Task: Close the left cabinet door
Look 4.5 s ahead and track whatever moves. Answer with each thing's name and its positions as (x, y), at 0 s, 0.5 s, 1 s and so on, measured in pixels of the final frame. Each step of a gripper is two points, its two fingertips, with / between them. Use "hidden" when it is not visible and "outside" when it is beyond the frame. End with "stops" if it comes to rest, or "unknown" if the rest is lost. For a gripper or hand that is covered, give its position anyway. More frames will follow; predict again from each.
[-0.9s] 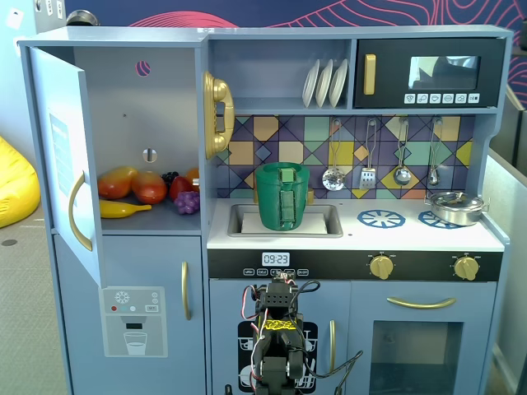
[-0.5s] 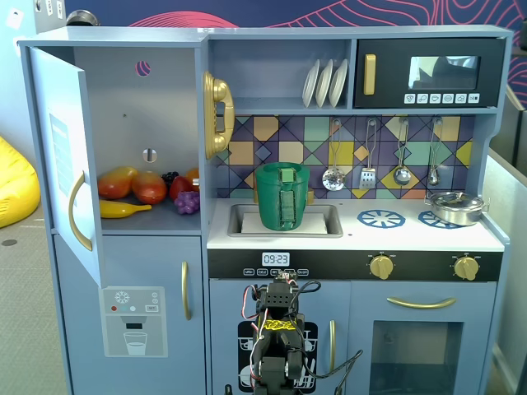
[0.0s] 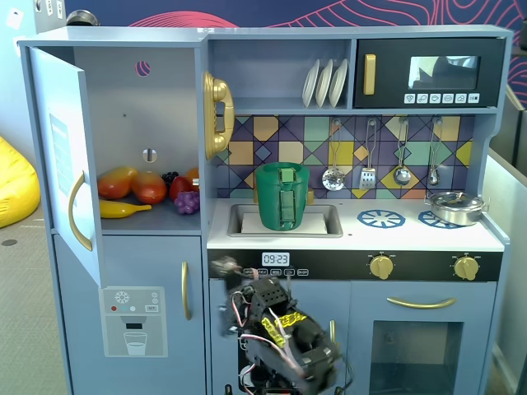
blue cabinet door with gold handle: (68, 160) (68, 160) (68, 160) (68, 160) (82, 156) (96, 151) (109, 144) (119, 139) stops
black robot gripper: (221, 298)/(221, 309) (111, 310)/(110, 324) (59, 312)/(58, 326) (16, 299)/(13, 313) (47, 268)/(43, 282) (81, 243)/(75, 255) (122, 226)/(113, 236) (167, 220)/(158, 228) (231, 253)/(229, 268) (278, 286)/(278, 298)

